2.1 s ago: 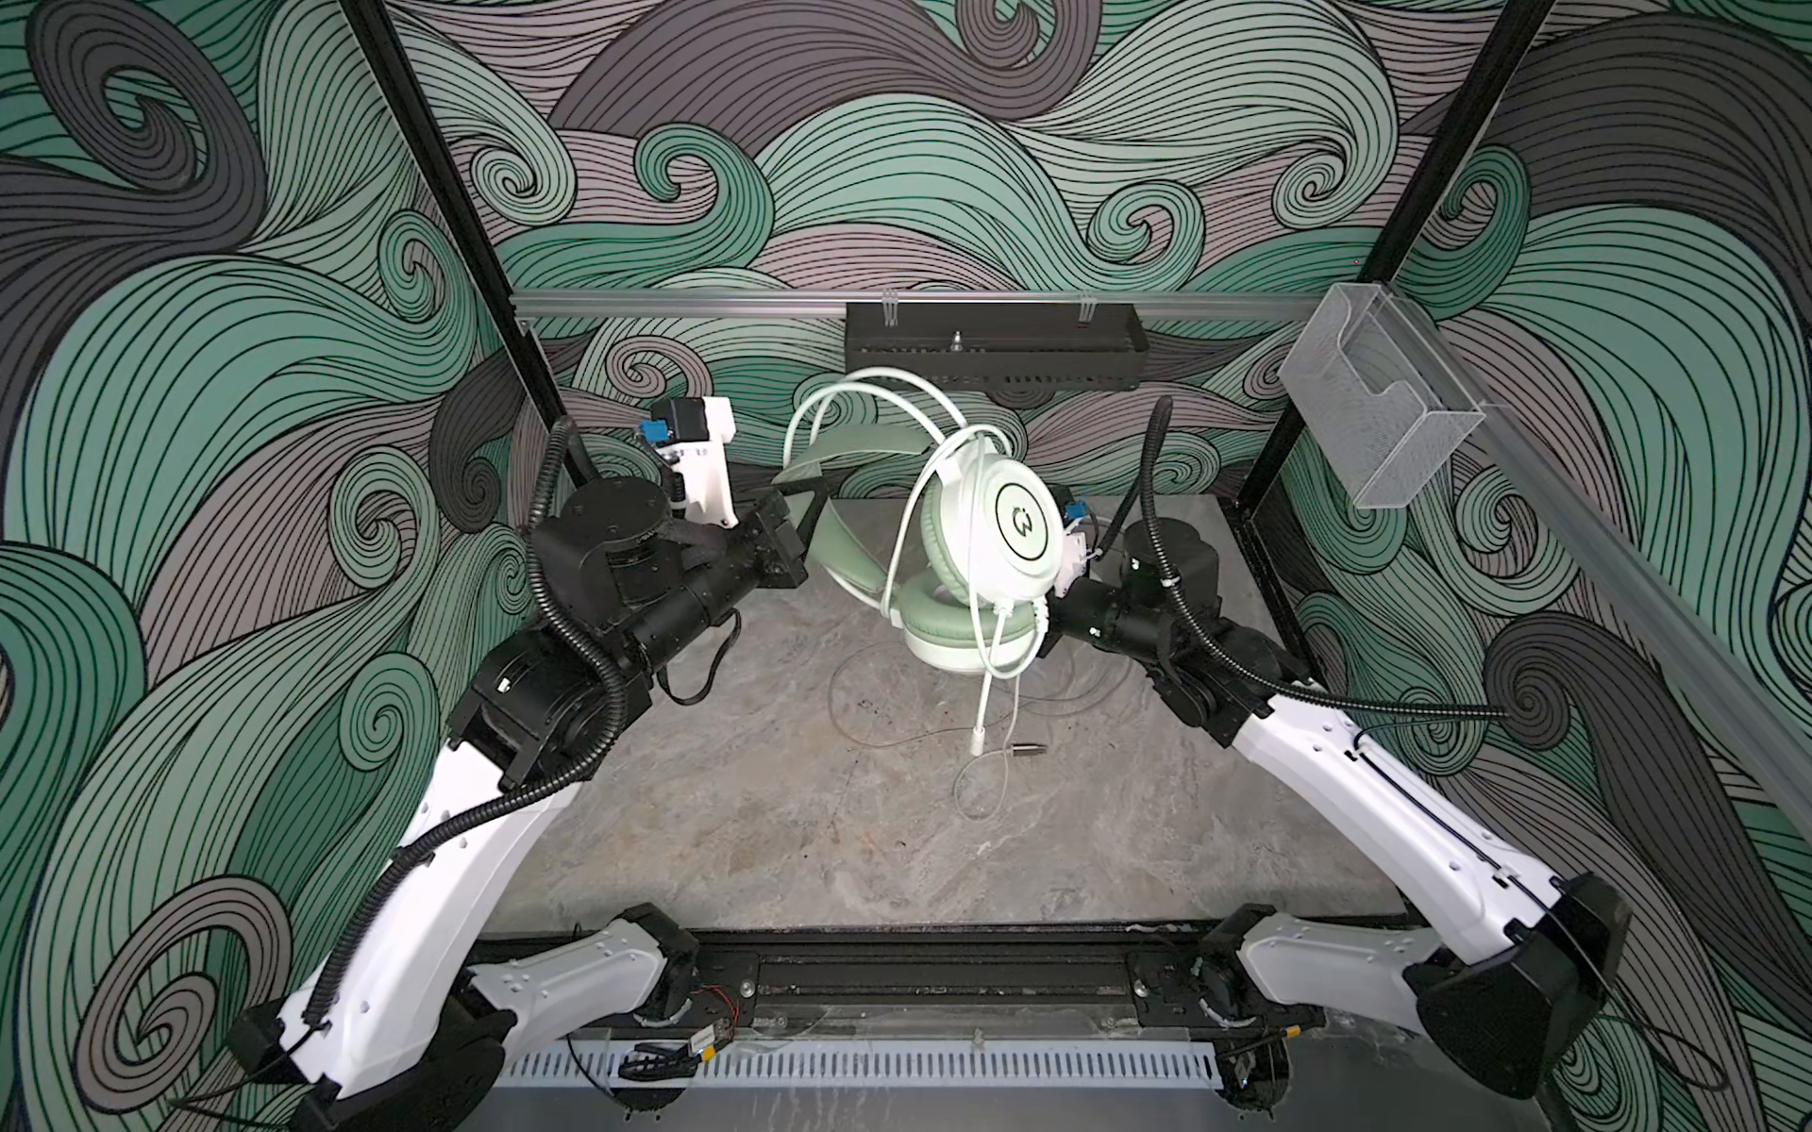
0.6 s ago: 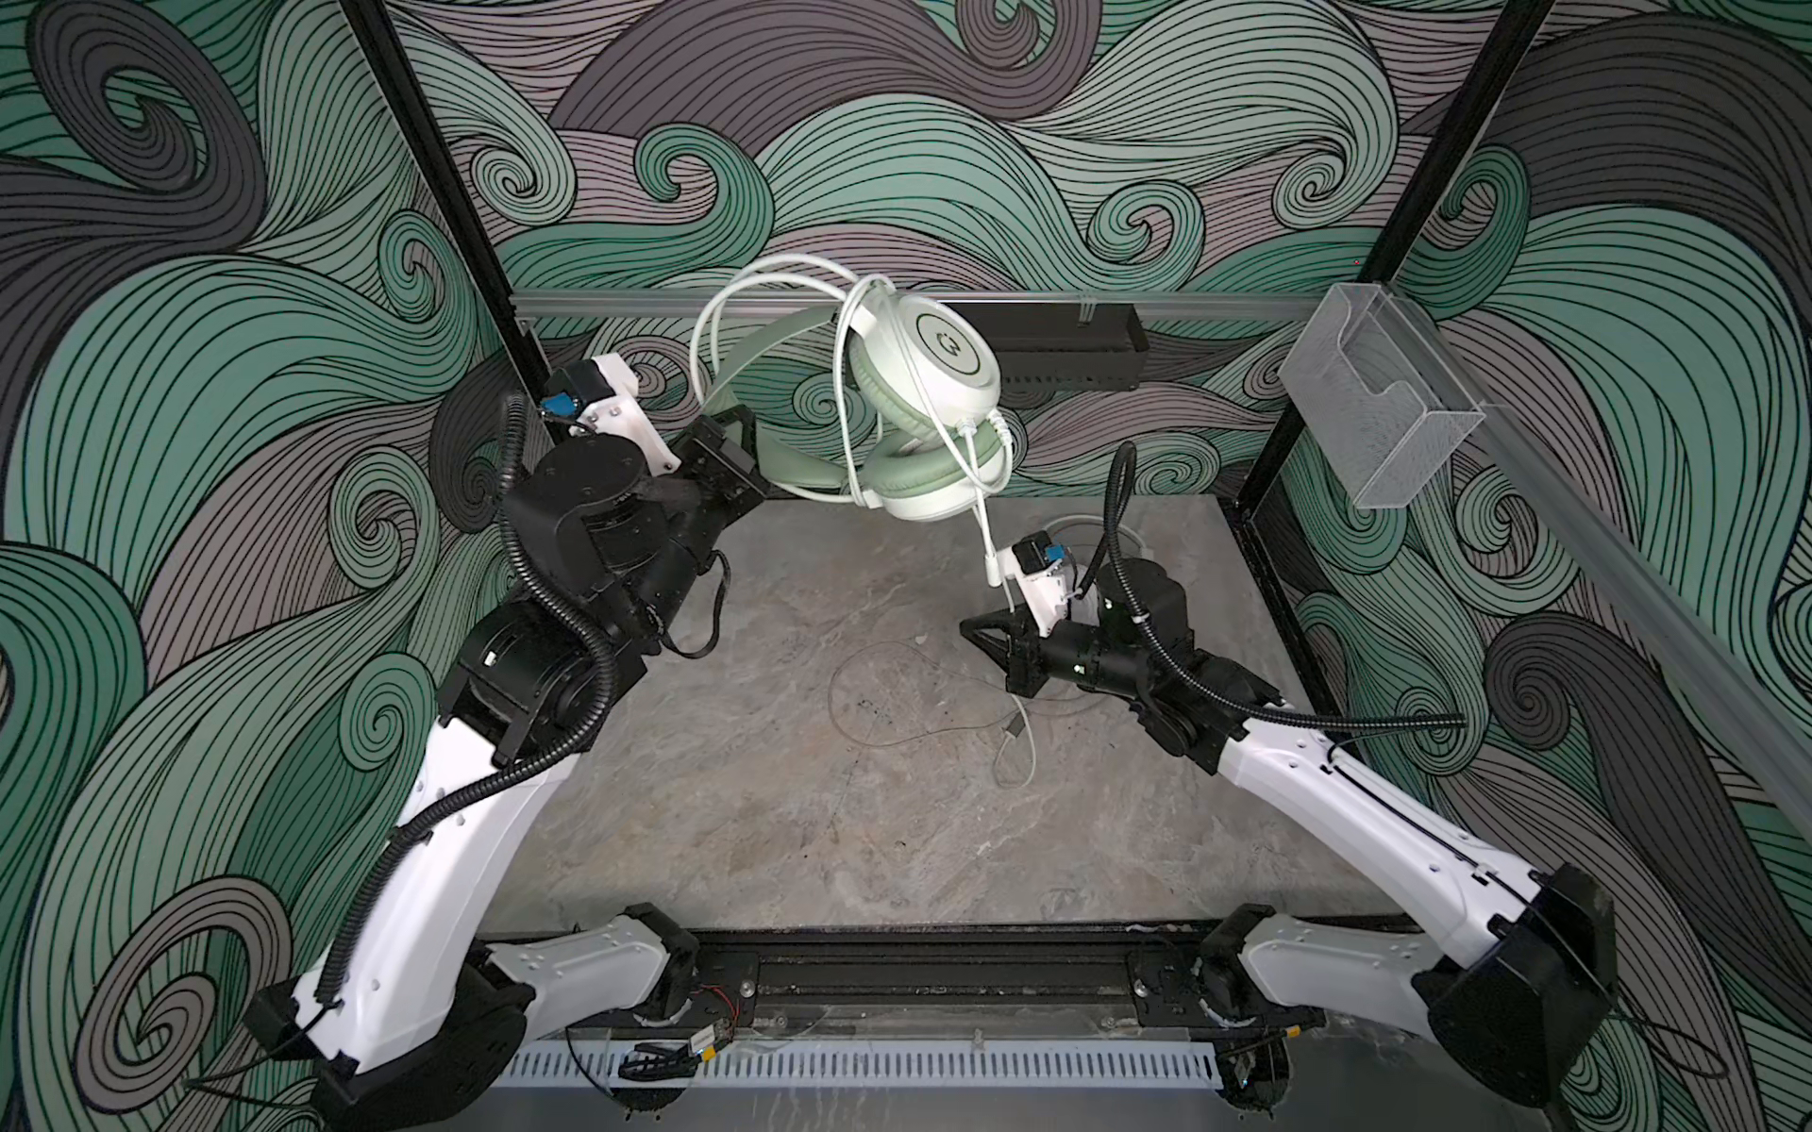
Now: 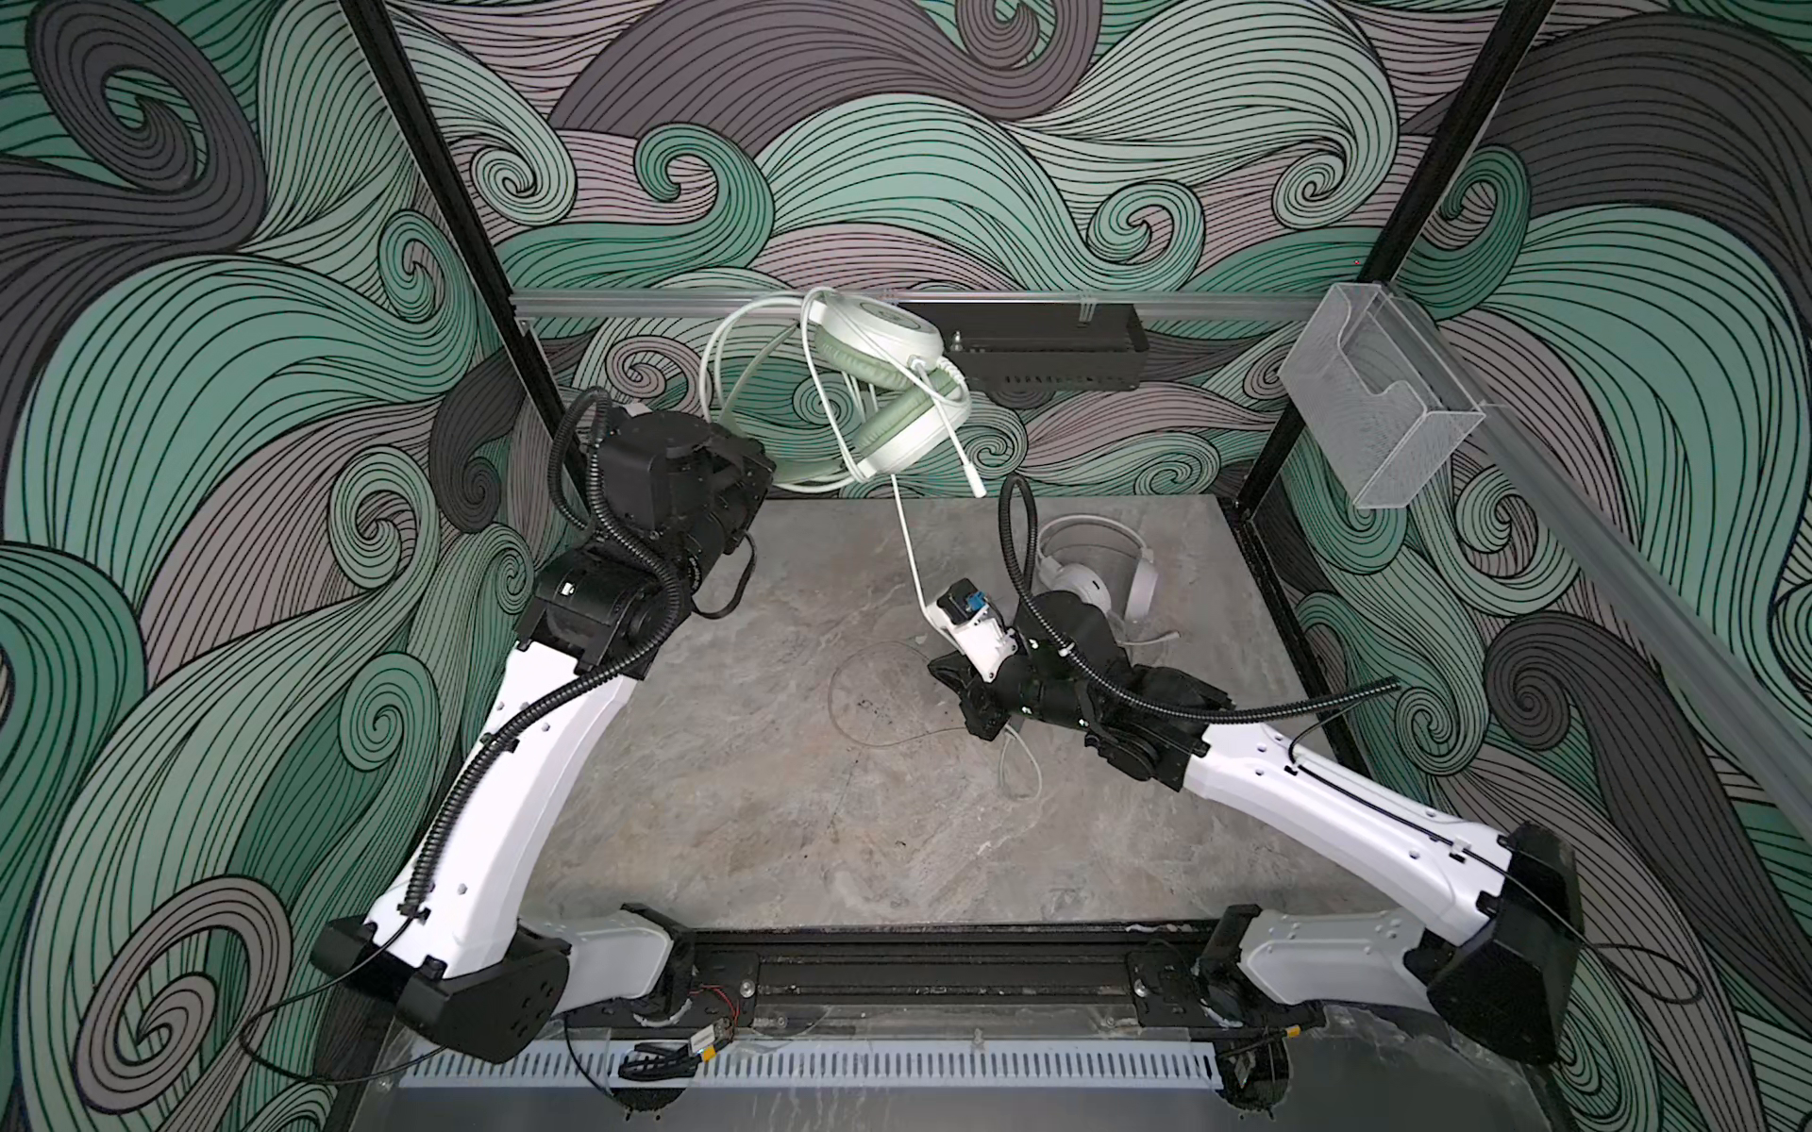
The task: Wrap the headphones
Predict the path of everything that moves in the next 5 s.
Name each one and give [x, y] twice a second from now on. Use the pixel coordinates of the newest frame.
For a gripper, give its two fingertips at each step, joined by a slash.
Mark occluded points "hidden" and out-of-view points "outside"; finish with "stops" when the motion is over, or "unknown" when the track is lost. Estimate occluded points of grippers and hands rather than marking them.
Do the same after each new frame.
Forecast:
mint green headphones: [838, 393] [832, 410] [852, 478] [871, 546] [889, 603] [901, 621] [906, 632] [899, 651] [911, 646] [935, 620] [951, 579]
robot's left gripper: [752, 447]/[753, 445] [760, 469]/[761, 466] [749, 495]/[751, 493] [784, 531]/[787, 531] [791, 543]/[794, 544] [817, 555]/[819, 556] [810, 564]/[813, 565] [814, 588]/[817, 589] [829, 572]/[832, 573] [845, 540]/[847, 540] [859, 514]/[862, 514]
robot's right gripper: [930, 671]/[932, 669] [903, 695]/[904, 693] [875, 694]/[876, 691] [885, 664]/[886, 661] [928, 633]/[928, 631] [970, 588]/[971, 586] [990, 593]/[991, 591] [1025, 585]/[1032, 576] [1022, 573]/[1030, 565] [1005, 583]/[1022, 566] [1001, 578]/[1020, 558]

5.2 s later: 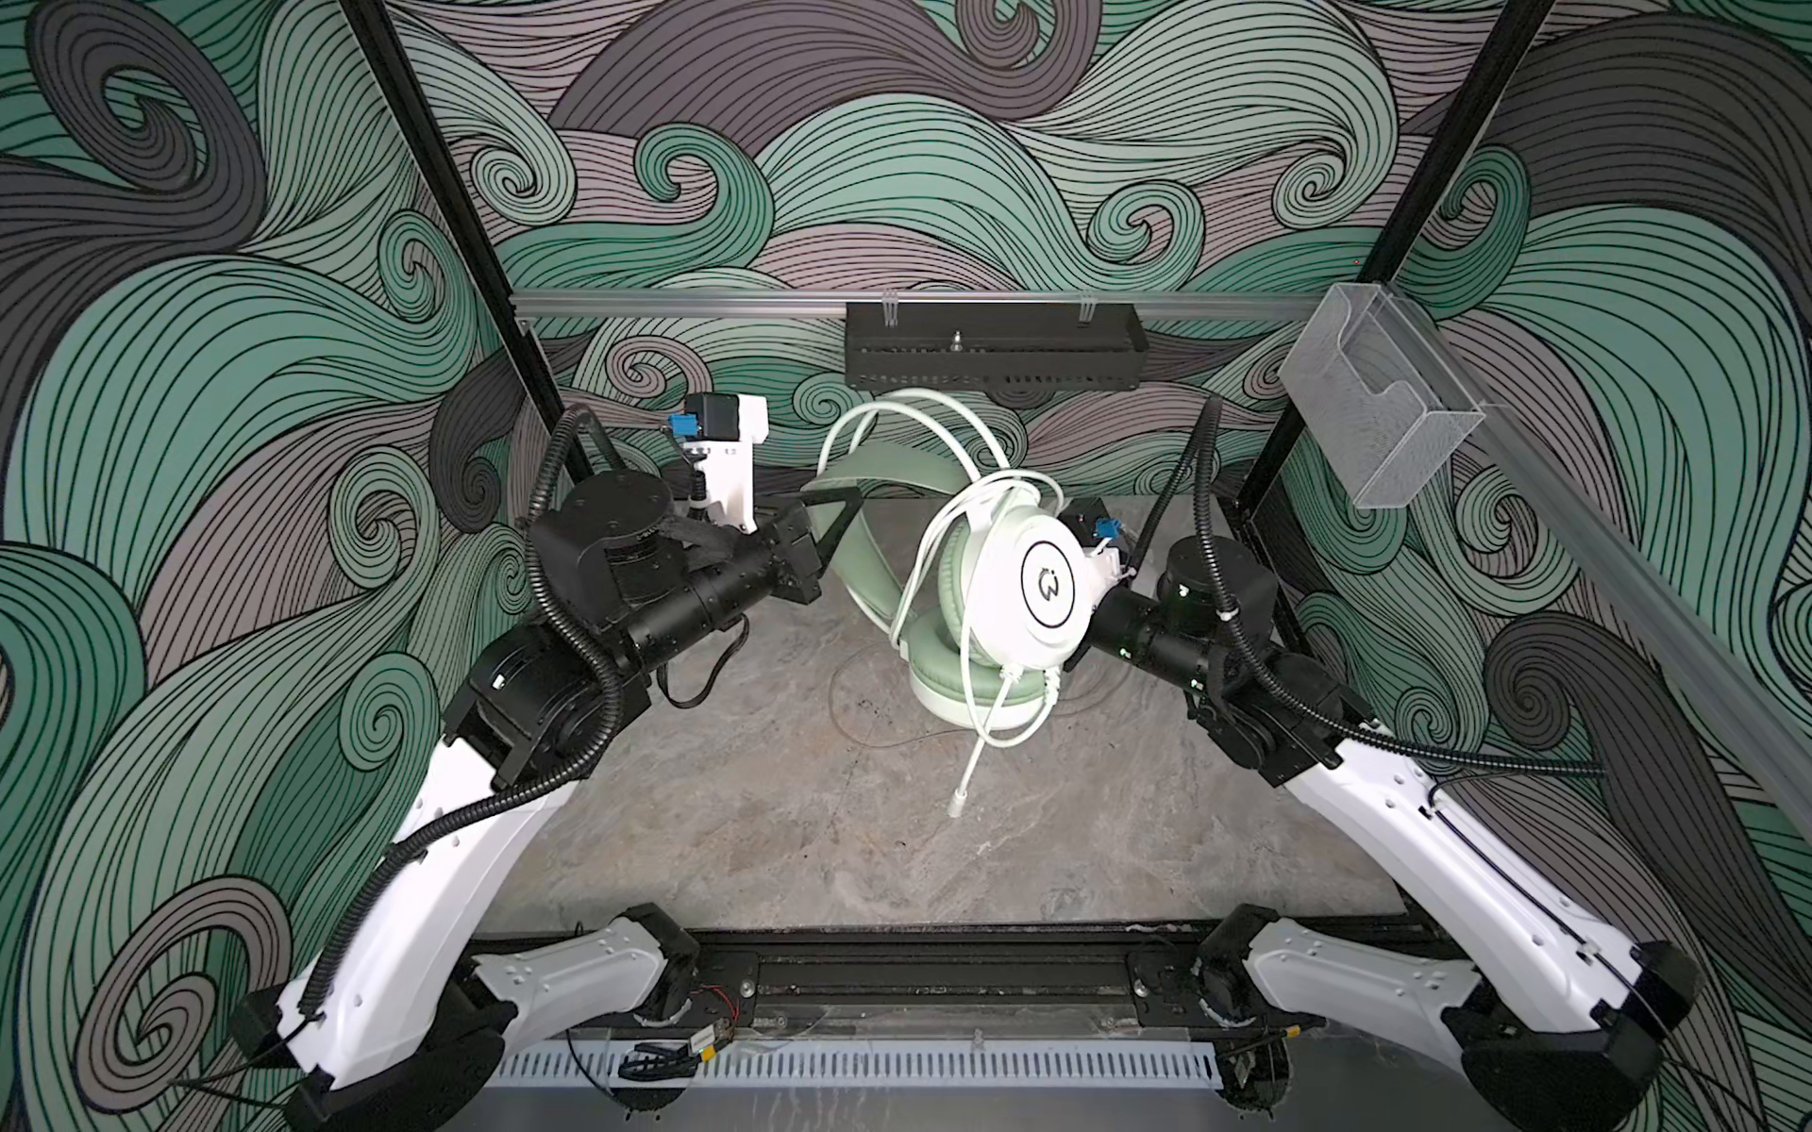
mint green headphones: [957, 563] [957, 532] [957, 516] [956, 508] [955, 501] [954, 494] [954, 492] [939, 473] [912, 437] [897, 415] [904, 456]
robot's left gripper: [857, 496]/[859, 496] [856, 474]/[859, 474] [856, 463]/[858, 463] [857, 457]/[859, 456] [854, 451]/[856, 451] [853, 448]/[855, 447] [850, 443]/[852, 443] [842, 439]/[844, 438] [802, 436]/[804, 435] [803, 446]/[805, 444] [810, 471]/[812, 469]
robot's right gripper: [993, 583]/[1016, 559] [970, 611]/[990, 591] [959, 620]/[977, 602] [954, 645]/[973, 625] [963, 660]/[980, 638] [976, 687]/[990, 667] [971, 698]/[985, 677] [973, 701]/[979, 692] [981, 715]/[988, 705] [967, 741]/[973, 728] [942, 741]/[948, 726]

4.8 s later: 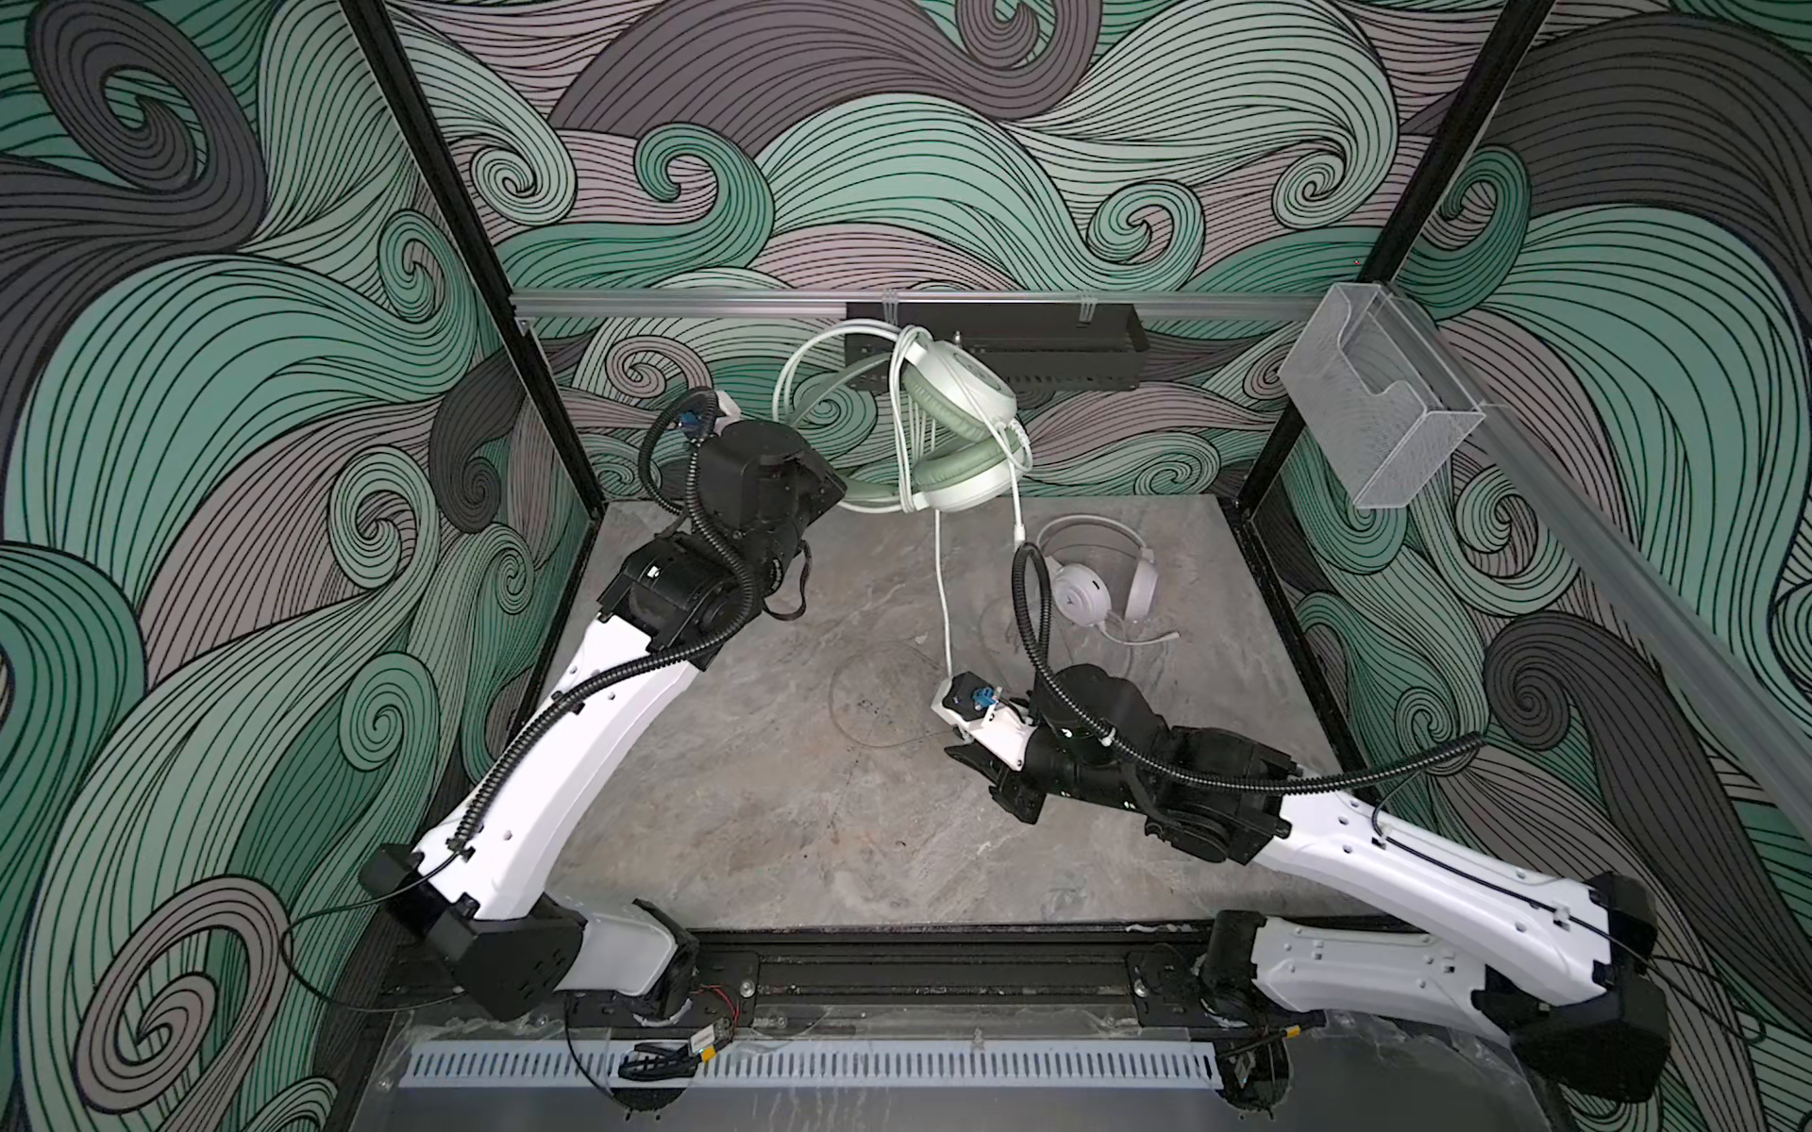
mint green headphones: [900, 419] [910, 511] [912, 623] [916, 684] [923, 707] [921, 717] [911, 721] [875, 679] [837, 580] [824, 556] [822, 564]
robot's left gripper: [804, 456]/[806, 454] [813, 512]/[815, 510] [827, 591]/[830, 591] [845, 631]/[847, 632] [858, 642]/[860, 643] [858, 650]/[861, 651] [843, 665]/[845, 666] [801, 651]/[803, 652] [755, 579]/[757, 579] [749, 560]/[751, 559] [759, 585]/[761, 584]
robot's right gripper: [949, 749]/[956, 736] [931, 712]/[937, 698] [924, 670]/[931, 655] [969, 644]/[975, 629] [1014, 655]/[1020, 641] [1014, 665]/[1026, 644] [1030, 681]/[1054, 649] [1044, 681]/[1104, 630] [1038, 669]/[1103, 623] stops

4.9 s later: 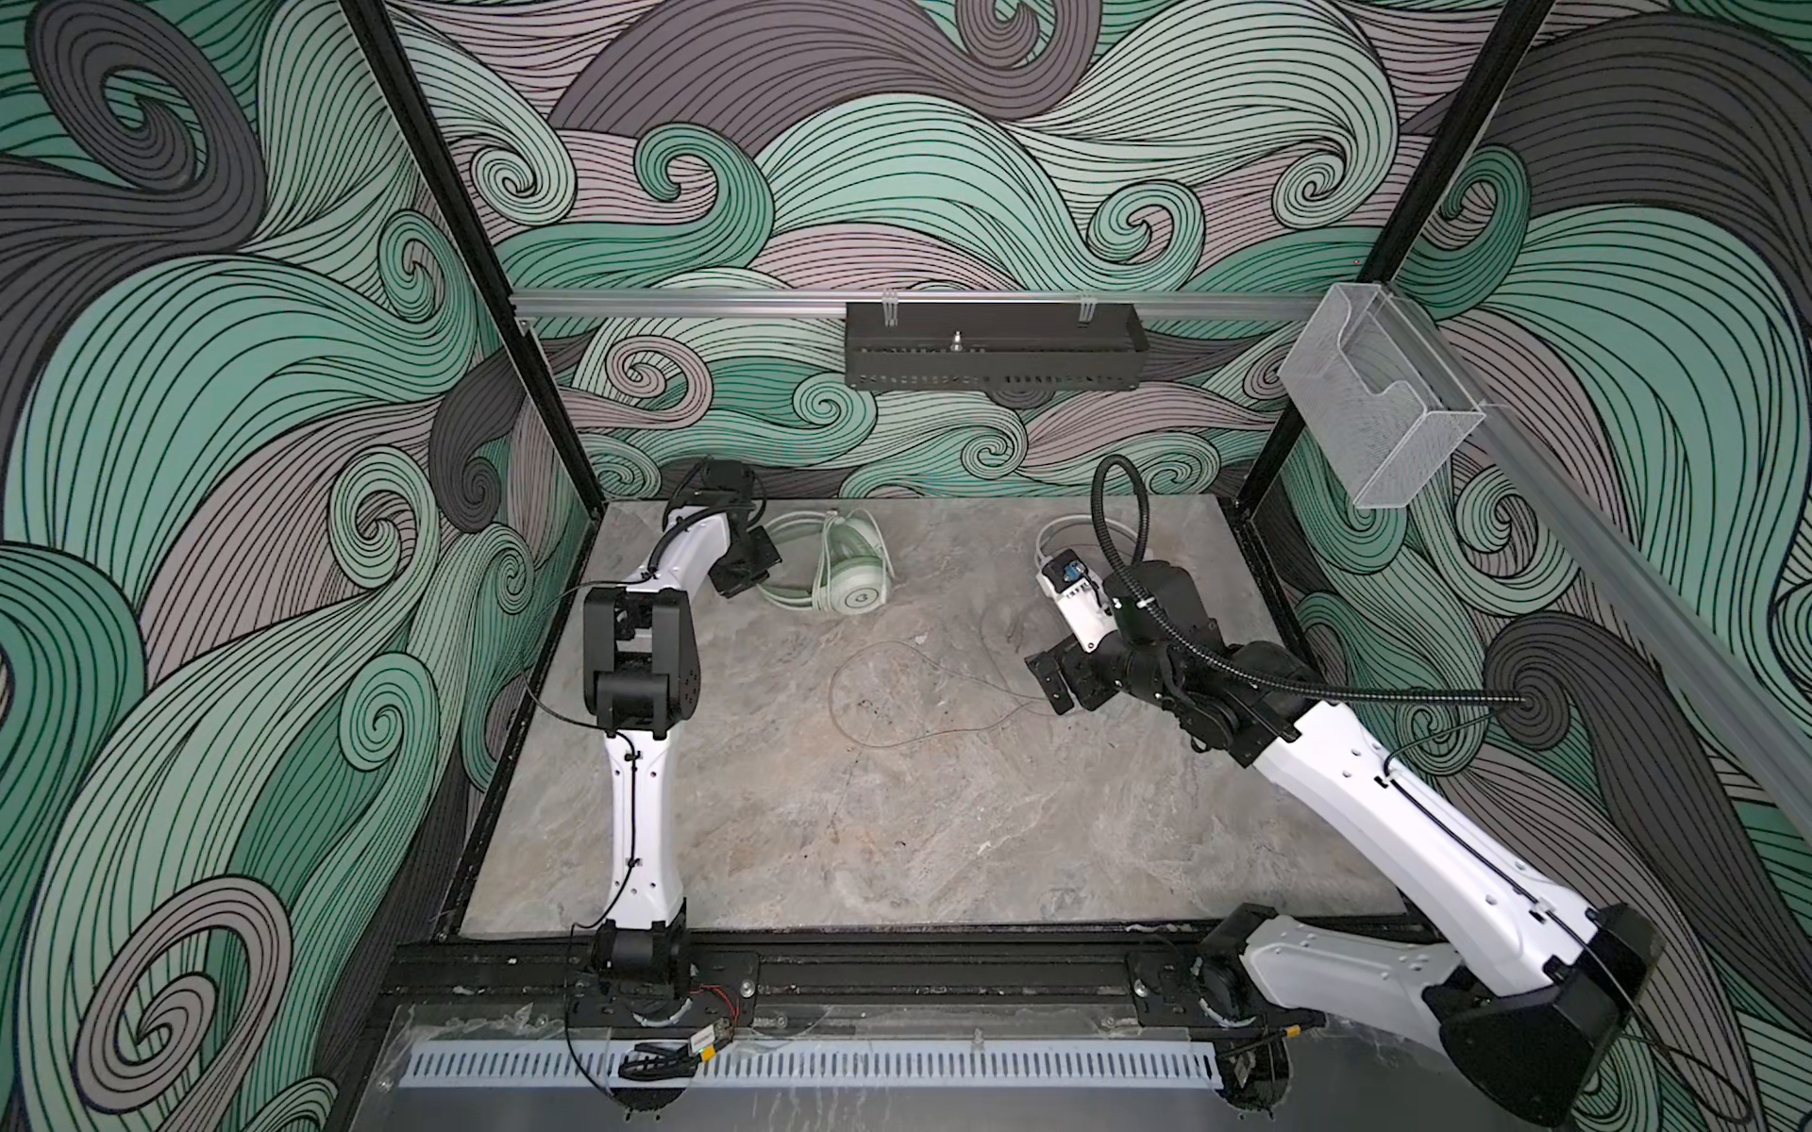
white headphones: [1096, 574] [1096, 574] [1096, 574] [1096, 574] [1096, 574] [1096, 574] [1091, 612] [1086, 652] [1025, 716] [974, 778] [960, 773]
robot's left gripper: [758, 581]/[760, 580] [759, 593]/[764, 589] [748, 602]/[779, 581] [723, 613]/[769, 582] [869, 716]/[925, 710] [866, 706]/[922, 700] [852, 711]/[907, 702] [819, 698]/[874, 685] [763, 704]/[816, 683] [767, 737]/[819, 715] [775, 763]/[825, 736]
robot's right gripper: [1031, 661]/[1095, 616] [1031, 661]/[1095, 616] [1030, 646]/[1096, 601] [1047, 626]/[1116, 592] [1058, 612]/[1123, 599] [1038, 576]/[1089, 562] [1040, 586]/[1066, 578] [1029, 647]/[1047, 638] [985, 758]/[996, 737] [949, 836]/[953, 812] [930, 829]/[934, 806]

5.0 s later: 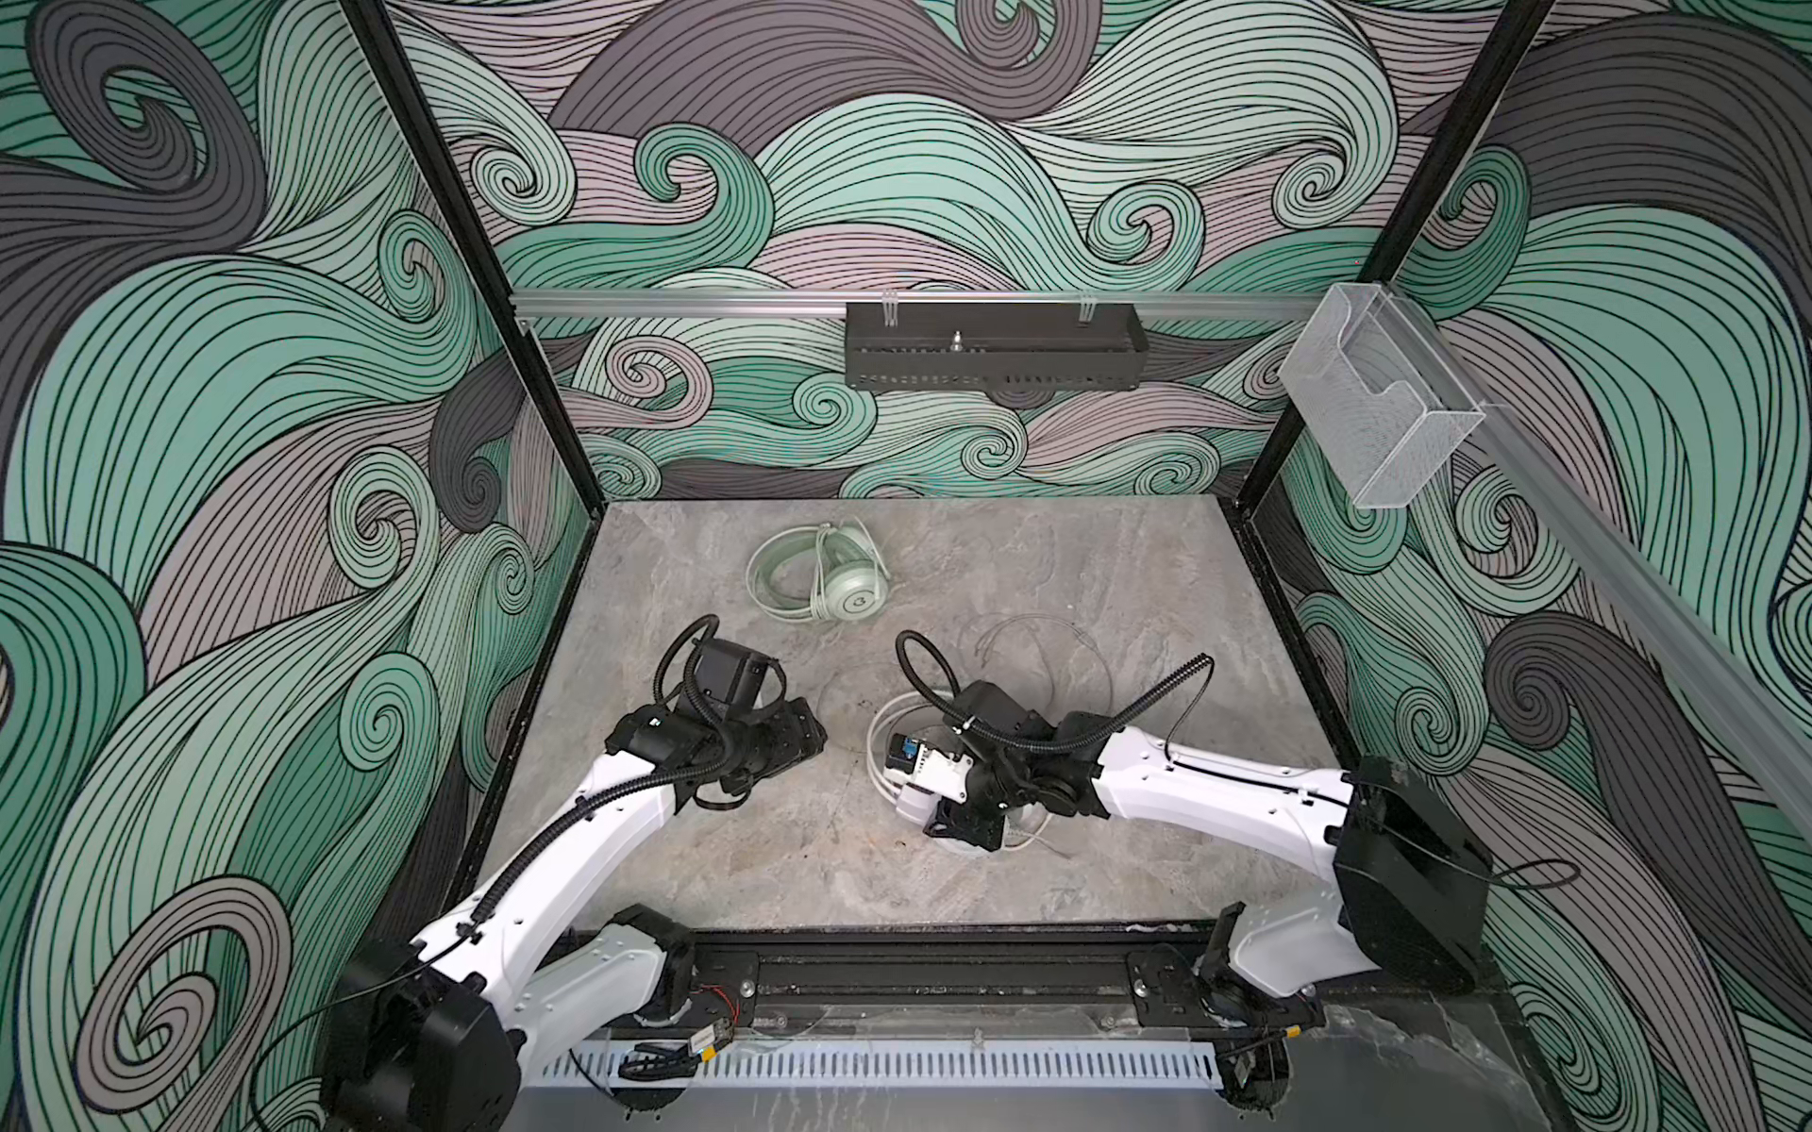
white headphones: [960, 773] [968, 754] [967, 737] [960, 744] [953, 728] [940, 709] [926, 710] [937, 733] [943, 747] hidden hidden
robot's left gripper: [775, 763]/[825, 736] [811, 751]/[856, 725] [836, 708]/[882, 693] [866, 713]/[914, 706] [883, 705]/[894, 705] [863, 672]/[866, 672] [855, 652]/[857, 653] [881, 660]/[884, 662] [887, 656]/[912, 679] [832, 666]/[901, 698] [782, 696]/[849, 687]
robot's right gripper: [930, 829]/[934, 806] [951, 823]/[956, 798] [946, 815]/[951, 789] [943, 823]/[946, 796] [947, 830]/[952, 793] [948, 843]/[971, 752] [990, 666]/[1042, 631] [948, 682]/[979, 670] [967, 689]/[977, 685] [1031, 648]/[1048, 634] [1003, 709]/[1010, 688]

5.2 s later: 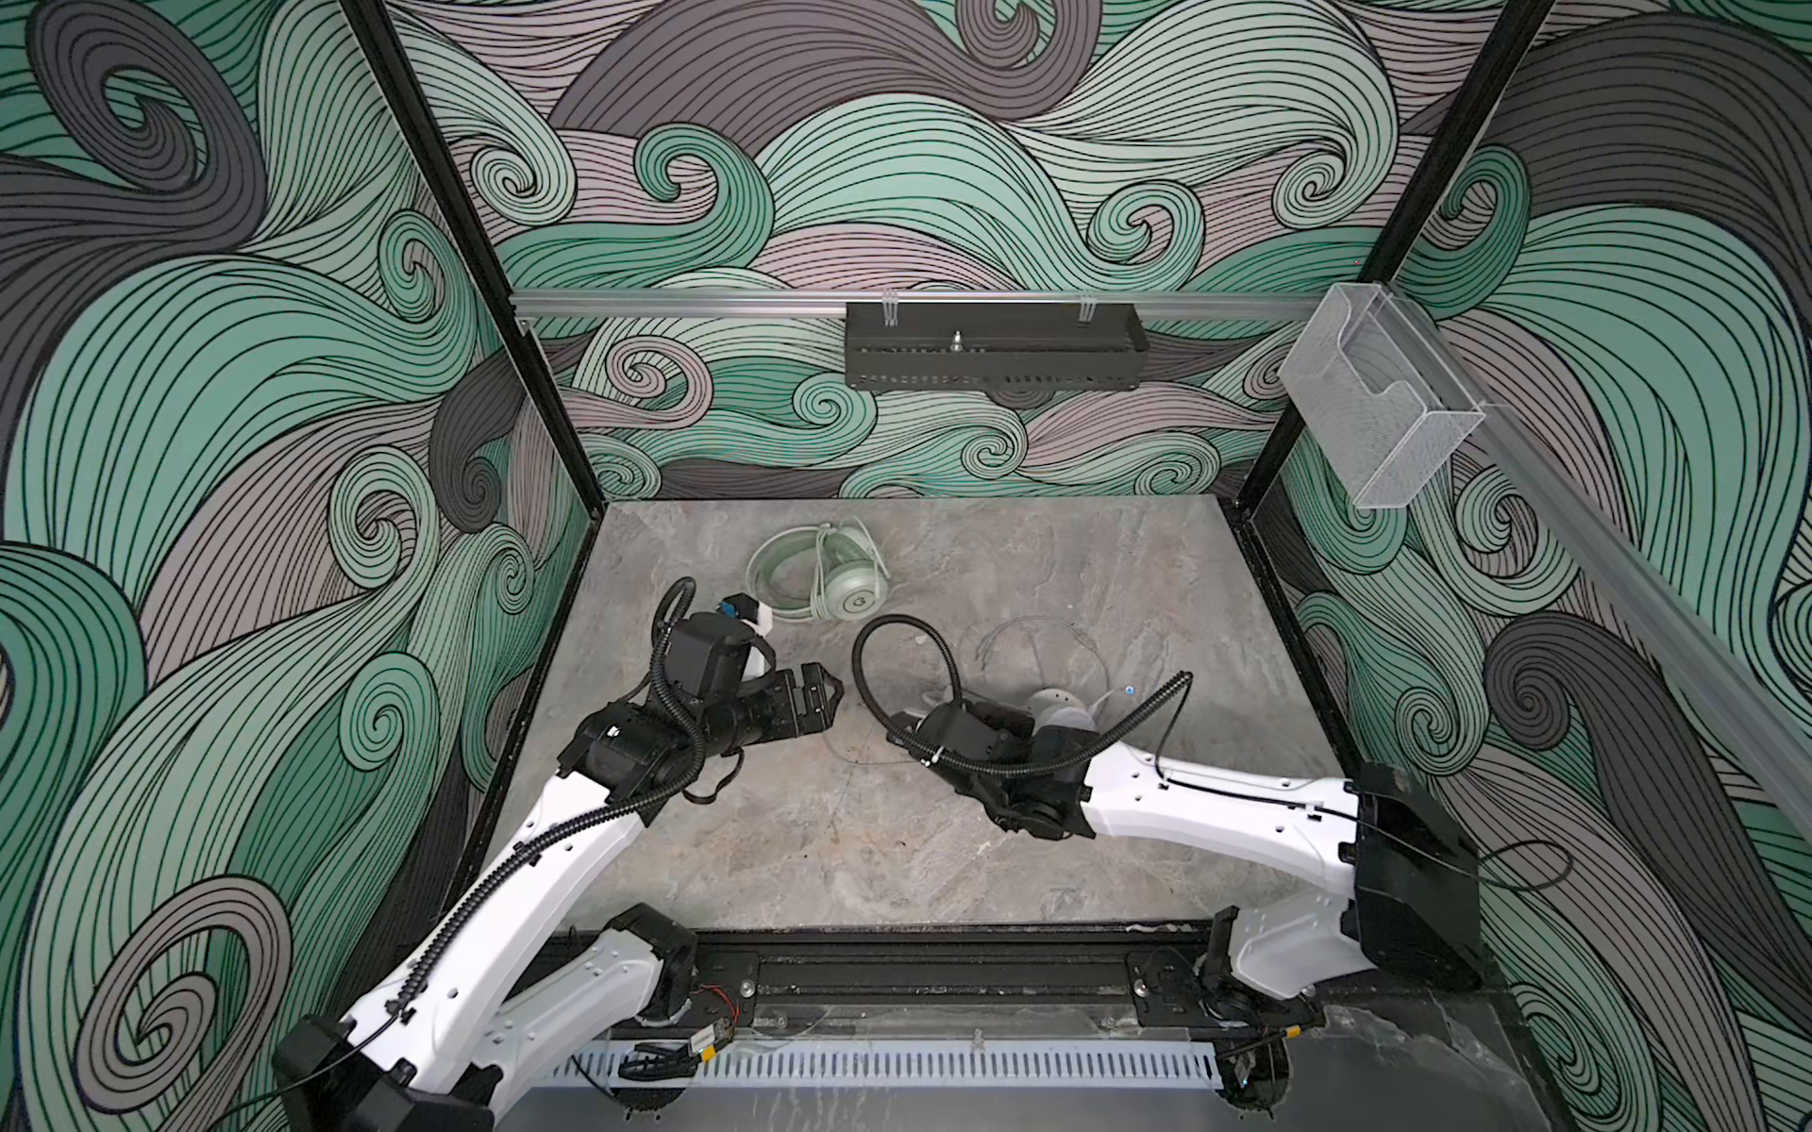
white headphones: [1025, 741] [991, 772] [980, 792] [980, 792] [980, 792] [980, 787] [980, 777] [959, 743] [936, 683] [927, 600] [935, 568]
robot's left gripper: [775, 703]/[840, 689] [774, 725]/[835, 706] [794, 751]/[854, 729] [864, 778]/[925, 770] [865, 784]/[919, 784] [875, 778]/[912, 781] [887, 772]/[891, 773] [870, 726]/[874, 728] [849, 625]/[853, 627] [827, 522]/[831, 524] [833, 492]/[838, 494]
robot's right gripper: [978, 734]/[984, 711] [940, 832]/[951, 774] [931, 774]/[969, 701] [981, 703]/[1038, 648] [991, 706]/[1051, 654] [1002, 702]/[1063, 654] [1015, 697]/[1079, 652] [1026, 695]/[1091, 651] [1039, 717]/[1097, 660] [1035, 751]/[1081, 685] [1004, 727]/[1044, 664]

